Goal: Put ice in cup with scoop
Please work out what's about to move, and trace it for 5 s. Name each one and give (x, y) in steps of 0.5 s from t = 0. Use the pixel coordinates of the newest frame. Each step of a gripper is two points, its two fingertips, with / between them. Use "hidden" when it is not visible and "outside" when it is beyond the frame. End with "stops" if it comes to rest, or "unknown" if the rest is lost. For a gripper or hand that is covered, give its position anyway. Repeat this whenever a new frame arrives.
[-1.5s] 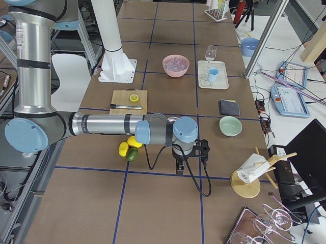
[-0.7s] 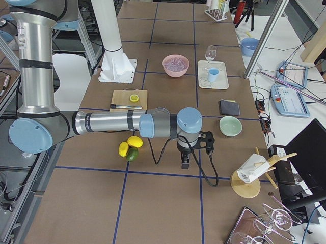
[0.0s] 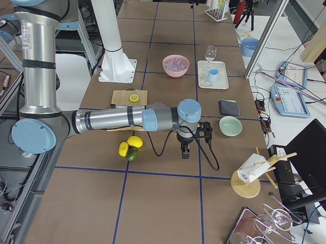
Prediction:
metal scoop: hidden hidden (175, 124) (175, 124) (175, 124) (175, 124) (175, 124) (176, 119) (180, 109) (183, 98) (183, 93)
robot's left gripper: (197, 7)/(192, 10) (194, 19)/(188, 21) (193, 22)/(186, 24) (193, 25)/(185, 26) (192, 27)/(184, 28) (191, 30)/(183, 30) stops
robot's right gripper: (182, 137)/(183, 153) (176, 117)/(175, 132) (168, 114)/(167, 127) (160, 115)/(158, 127) (160, 115)/(159, 127) (159, 118)/(158, 129) (157, 120)/(157, 128) (157, 122)/(157, 127) (157, 120)/(157, 123) (165, 102)/(165, 105) (165, 97)/(166, 100)

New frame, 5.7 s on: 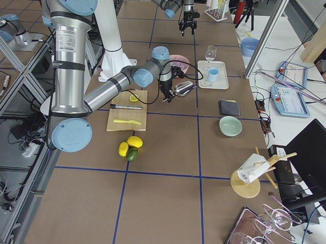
metal scoop: (182, 90) (182, 81) (183, 73) (182, 68) (180, 66) (177, 64) (175, 63) (174, 63) stops
robot's left gripper: (192, 35)/(184, 36) (188, 41)/(178, 41) (184, 46)/(174, 46) (181, 52)/(171, 52) (181, 55)/(171, 54) stops
robot's right gripper: (167, 100)/(169, 102) (174, 89)/(177, 90) (177, 80)/(180, 80) (175, 73)/(178, 73) (173, 67)/(176, 67) (172, 66)/(176, 66) (174, 63)/(177, 63) (174, 63)/(177, 63) stops

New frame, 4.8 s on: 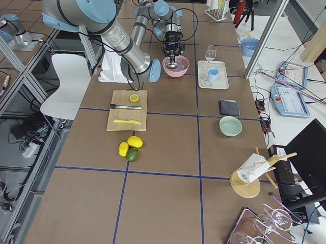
robot's right gripper: (171, 63)/(174, 63) (172, 63)/(175, 63) (172, 64)/(175, 64) (173, 65)/(176, 64) (172, 65)/(175, 65) (172, 66)/(175, 65) (172, 67)/(175, 67) (170, 71)/(173, 71) (171, 72)/(174, 71) (172, 73)/(175, 73) (173, 75)/(176, 74)

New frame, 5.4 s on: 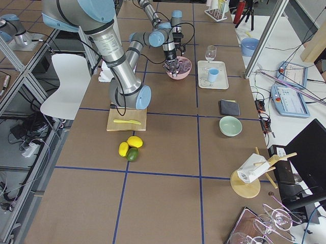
metal scoop: (175, 69) (176, 69) (178, 70) (178, 70) (178, 69) (181, 67) (185, 65) (189, 63) (194, 63) (200, 64) (203, 65)
robot's left gripper: (181, 58)/(170, 58) (181, 58)/(170, 57) (181, 57)/(170, 57) (181, 57)/(170, 57) (182, 57)/(171, 57) (182, 57)/(171, 57) (182, 57)/(172, 57) (186, 54)/(176, 54) (194, 45)/(184, 47) (202, 31)/(194, 34) (206, 13)/(199, 18)
robot's right gripper: (173, 77)/(176, 76) (174, 78)/(176, 78) (175, 80)/(177, 80) (174, 81)/(177, 80) (174, 80)/(177, 80) (176, 79)/(178, 80) (179, 76)/(182, 77) (183, 72)/(186, 73) (187, 69)/(190, 70) (188, 72)/(191, 73) (190, 75)/(192, 76)

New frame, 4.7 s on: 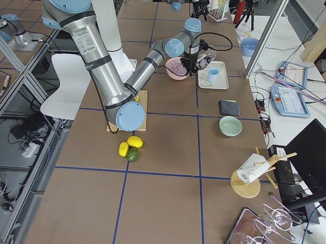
metal scoop: (202, 64) (203, 66) (204, 68) (204, 70) (203, 69) (202, 69) (202, 67) (203, 65) (202, 65) (201, 67) (200, 79)
robot's left gripper: (205, 23)/(197, 27) (204, 10)/(198, 15) (201, 4)/(196, 9) (198, 0)/(194, 5) stops
robot's right gripper: (188, 73)/(191, 75) (191, 73)/(193, 75) (193, 74)/(195, 75) (191, 74)/(193, 76) (190, 72)/(192, 74) (191, 69)/(192, 71) (190, 67)/(191, 69) (191, 65)/(193, 67) (191, 65)/(193, 67) (187, 66)/(189, 68) (184, 76)/(186, 78)

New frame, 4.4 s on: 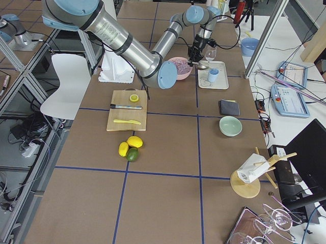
metal scoop: (201, 65) (200, 77) (200, 89) (196, 99) (188, 107) (182, 113) (177, 118) (173, 121) stops
robot's right gripper: (188, 65)/(190, 67) (185, 74)/(186, 76) (185, 87)/(186, 89) (178, 99)/(179, 101) (169, 106)/(169, 109) (162, 115)/(162, 117) (157, 119)/(157, 121) (156, 120)/(155, 122) (155, 120)/(155, 123) (159, 112)/(157, 122) (169, 112)/(169, 125)

